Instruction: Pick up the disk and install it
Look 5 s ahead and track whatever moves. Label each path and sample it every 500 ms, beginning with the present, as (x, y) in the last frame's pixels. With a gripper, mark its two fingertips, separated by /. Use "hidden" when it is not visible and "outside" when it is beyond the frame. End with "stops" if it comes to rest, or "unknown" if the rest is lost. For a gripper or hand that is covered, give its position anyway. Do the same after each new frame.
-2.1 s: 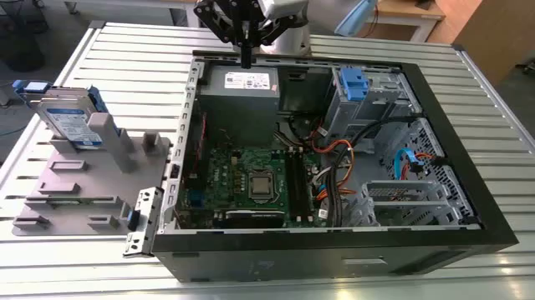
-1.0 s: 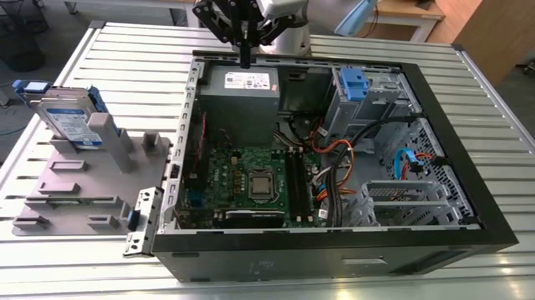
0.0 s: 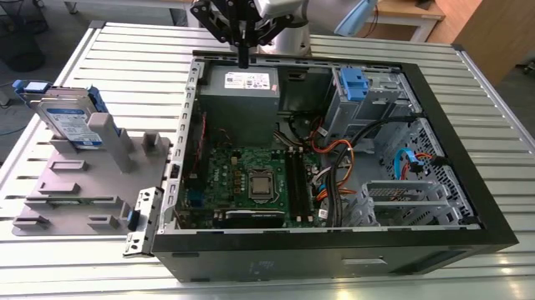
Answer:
black robot gripper: (241, 67)/(246, 67) (240, 67)/(245, 67) (239, 67)/(244, 67) (238, 67)/(243, 67) (238, 67)/(243, 67) (237, 67)/(242, 67) (234, 67)/(239, 67) (232, 67)/(237, 67) (230, 67)/(235, 67) stops

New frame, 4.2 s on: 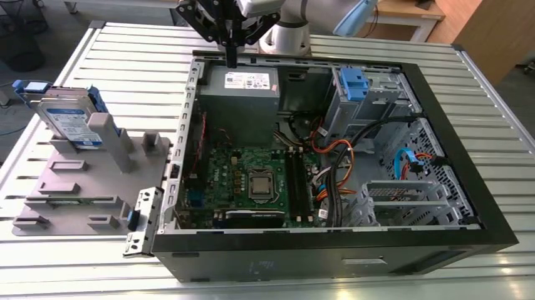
black robot gripper: (229, 67)/(234, 67) (228, 67)/(233, 67) (227, 67)/(232, 67) (226, 67)/(231, 67) (225, 67)/(230, 67) (222, 67)/(227, 67) (218, 67)/(224, 67) (215, 67)/(220, 67) (211, 67)/(216, 67) (207, 67)/(212, 67) (203, 66)/(208, 66)

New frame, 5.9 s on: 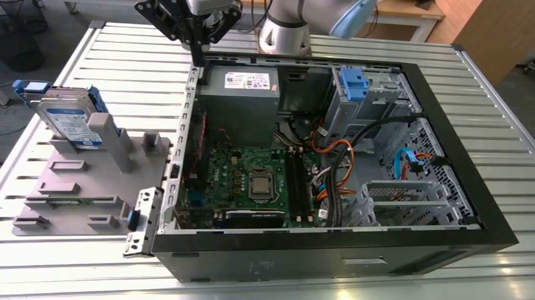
black robot gripper: (196, 66)/(201, 66) (194, 66)/(199, 66) (192, 66)/(197, 66) (191, 66)/(196, 66) (189, 66)/(194, 66) (188, 66)/(193, 66) (186, 66)/(191, 66) (183, 66)/(188, 66) stops

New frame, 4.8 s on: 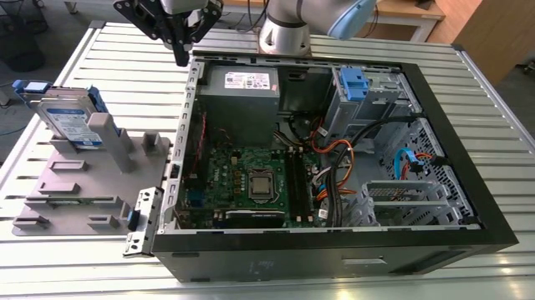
black robot gripper: (180, 66)/(185, 66) (177, 66)/(182, 66) (175, 66)/(180, 66) (173, 65)/(178, 65) (173, 65)/(178, 65) (170, 65)/(175, 65) (163, 65)/(168, 65) (155, 65)/(160, 65) (148, 64)/(153, 64) (140, 64)/(146, 64) (134, 64)/(140, 64)

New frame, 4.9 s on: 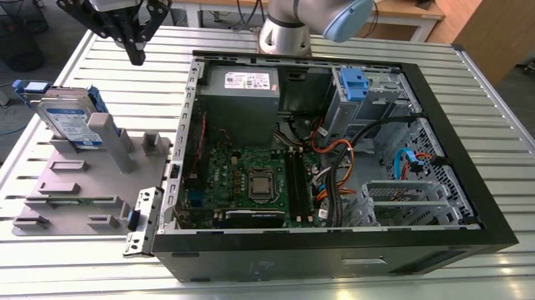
black robot gripper: (135, 64)/(140, 64) (133, 64)/(138, 64) (131, 64)/(136, 64) (130, 64)/(135, 64) (127, 64)/(132, 64) (125, 64)/(131, 64) (123, 64)/(129, 64) (122, 64)/(128, 64) (119, 64)/(124, 64) (114, 64)/(119, 64) (106, 65)/(112, 65)

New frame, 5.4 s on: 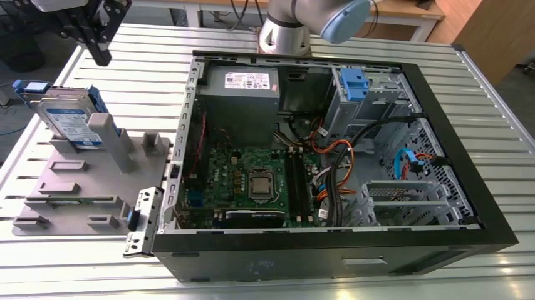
black robot gripper: (100, 65)/(106, 65) (91, 66)/(96, 66) (82, 68)/(87, 68) (74, 70)/(79, 70) (67, 73)/(72, 73) (60, 75)/(65, 75) (52, 76)/(57, 76) (46, 78)/(52, 78) (44, 81)/(49, 81) stops

